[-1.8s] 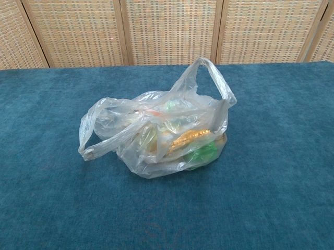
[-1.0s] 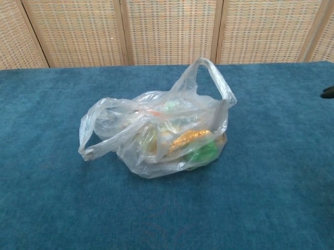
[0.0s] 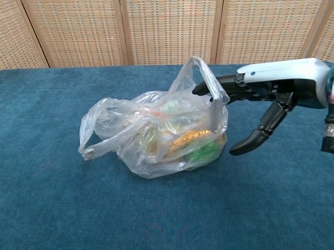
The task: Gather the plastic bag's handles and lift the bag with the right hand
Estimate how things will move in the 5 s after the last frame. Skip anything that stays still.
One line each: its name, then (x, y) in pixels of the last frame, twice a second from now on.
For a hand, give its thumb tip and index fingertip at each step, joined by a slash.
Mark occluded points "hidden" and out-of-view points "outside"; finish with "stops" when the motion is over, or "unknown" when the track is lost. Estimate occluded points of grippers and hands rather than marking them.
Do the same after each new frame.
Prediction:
left robot hand: outside outside outside outside outside outside outside (38, 128)/(61, 102) (74, 146)/(97, 121) (86, 157)/(106, 136) (83, 153)/(94, 138)
right robot hand: (231, 152)/(193, 92) (175, 121)/(156, 79) (148, 59)/(137, 57) (135, 18)/(126, 45) (143, 15)/(129, 46) (151, 22)/(138, 48) (155, 23)/(145, 47) (160, 20)/(150, 43) (161, 21)/(151, 44) (163, 27)/(153, 48) (169, 27)/(158, 49)

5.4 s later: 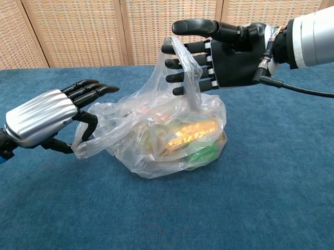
translucent plastic bag with items: (160, 123) (159, 121) (155, 114) (151, 109) (152, 105) (155, 102) (156, 100) stops
left robot hand: (81, 149)/(84, 140) (87, 115)/(87, 102) (84, 69)/(78, 57) (78, 39)/(75, 26) (90, 23)/(87, 10) (106, 8)/(103, 2) (113, 0)/(111, 0) (119, 0)/(117, 0) (123, 0)/(120, 0) (125, 0)/(123, 0) (127, 0)/(124, 0)
right robot hand: (173, 28)/(162, 49) (174, 28)/(162, 49) (166, 20)/(155, 43) (154, 8)/(145, 34) (143, 5)/(136, 28) (131, 7)/(126, 25) (123, 3)/(120, 19) (118, 3)/(116, 17) (118, 2)/(115, 15) (117, 1)/(113, 14) (114, 3)/(109, 14)

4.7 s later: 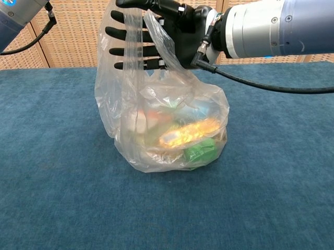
left robot hand: (126, 0)/(124, 0) (127, 0)/(125, 0) (127, 0)/(125, 0) (126, 2)/(124, 0) (129, 12)/(128, 0) (120, 19)/(127, 0) (89, 7)/(100, 0) outside outside outside outside
right robot hand: (116, 2)/(112, 14) (112, 3)/(107, 14) (110, 5)/(101, 12) (129, 21)/(106, 12) (142, 26)/(121, 12) (153, 31)/(133, 16) (155, 34)/(135, 21) (151, 26)/(129, 12) (131, 30)/(121, 21) (129, 34)/(121, 29) (129, 28)/(119, 23)

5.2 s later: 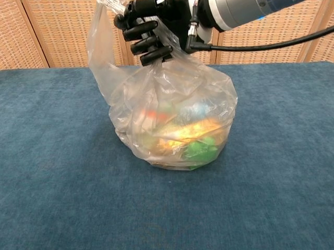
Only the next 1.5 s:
translucent plastic bag with items: (161, 94) (156, 84) (144, 75) (130, 74)
right robot hand: (128, 25)/(118, 20) (114, 2)/(104, 0) outside outside

